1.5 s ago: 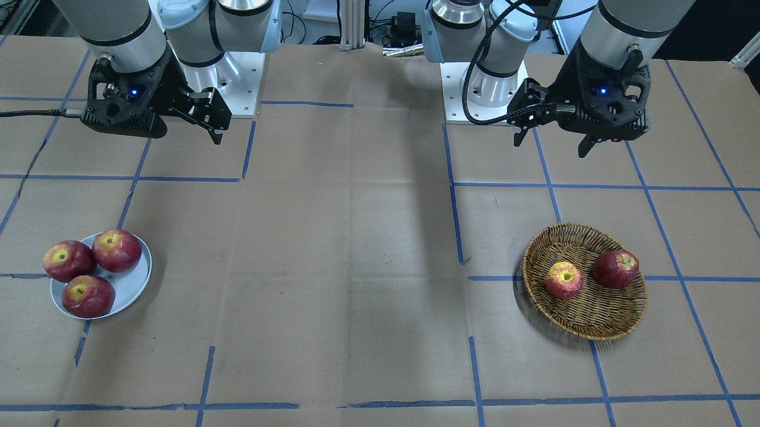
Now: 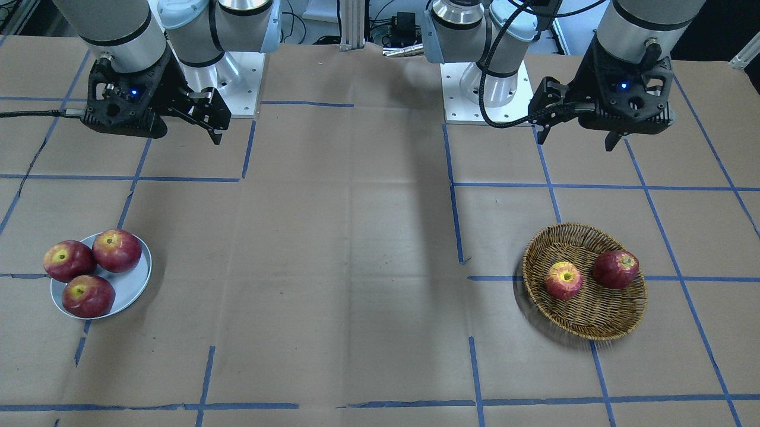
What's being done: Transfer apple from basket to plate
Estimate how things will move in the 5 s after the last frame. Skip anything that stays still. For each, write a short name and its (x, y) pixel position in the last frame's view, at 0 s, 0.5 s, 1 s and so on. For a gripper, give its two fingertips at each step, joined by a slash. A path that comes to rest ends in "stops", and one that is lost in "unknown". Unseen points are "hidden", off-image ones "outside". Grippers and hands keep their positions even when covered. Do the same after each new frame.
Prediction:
robot's left gripper: (602, 148)/(541, 142) (618, 169)/(556, 169) (603, 190)/(545, 189) (602, 254)/(547, 238) (599, 280)/(553, 254) (590, 279)/(550, 253) (588, 293)/(550, 265) (586, 295)/(549, 267) (579, 293)/(545, 267) (573, 293)/(543, 269) (571, 289)/(549, 272)

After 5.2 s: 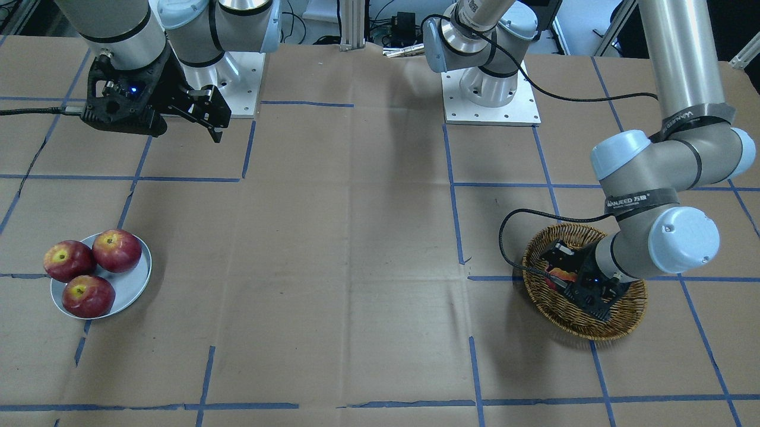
red-yellow apple: (565, 275) (492, 262) (443, 253) hidden hidden hidden (342, 268) stops
robot's left gripper: (569, 284)/(547, 269) (505, 268)/(479, 257) (429, 256)/(402, 251) (368, 260)/(342, 258) (354, 267)/(328, 265) (353, 269)/(328, 267) (359, 270)/(324, 266) (361, 267)/(318, 263) (377, 248)/(331, 240) (464, 199)/(413, 189) (528, 125)/(476, 121)

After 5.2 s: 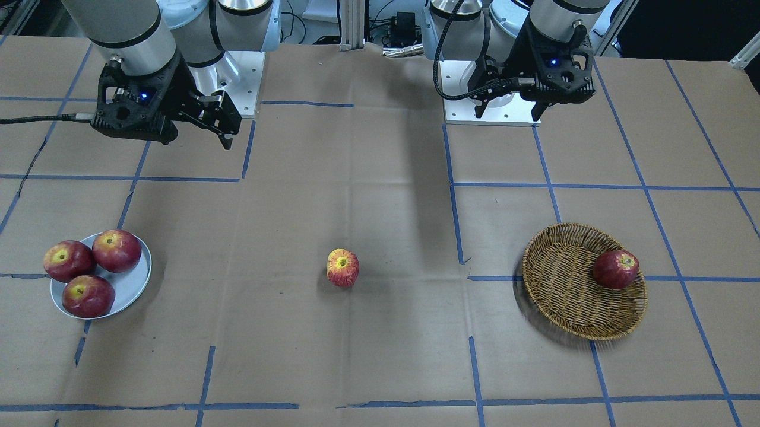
red-yellow apple: (342, 268) (342, 268) (342, 268) (342, 268) (342, 268) (337, 266) (328, 262) (319, 258) (197, 237) (75, 228) (64, 229)
robot's left gripper: (530, 119)/(479, 116) (527, 129)/(477, 126) (513, 131)/(463, 126) (513, 134)/(462, 129) (523, 135)/(471, 132) stops
robot's right gripper: (227, 144)/(171, 140) (295, 175)/(241, 170) (359, 223)/(309, 218) (368, 246)/(322, 245) (365, 261)/(322, 264) (365, 264)/(323, 267) (353, 264)/(327, 266) (333, 254)/(306, 255) (218, 231)/(187, 232) (100, 222)/(69, 225) (83, 226)/(55, 229)

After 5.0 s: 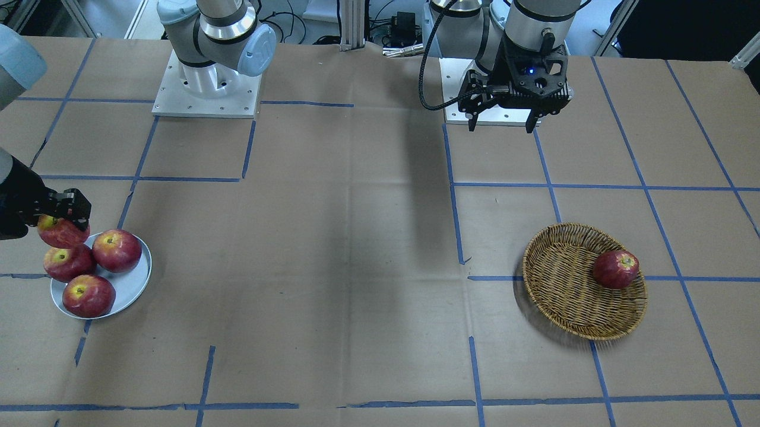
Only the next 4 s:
red-yellow apple: (63, 229) (71, 242) (75, 252) stops
robot's right gripper: (85, 227)/(56, 230) (99, 241)/(72, 244) (100, 246)/(73, 250) (93, 251)/(49, 256) (106, 234)/(49, 242) (184, 175)/(129, 178) (220, 137)/(166, 138) (219, 126)/(165, 124) (214, 129)/(158, 126)

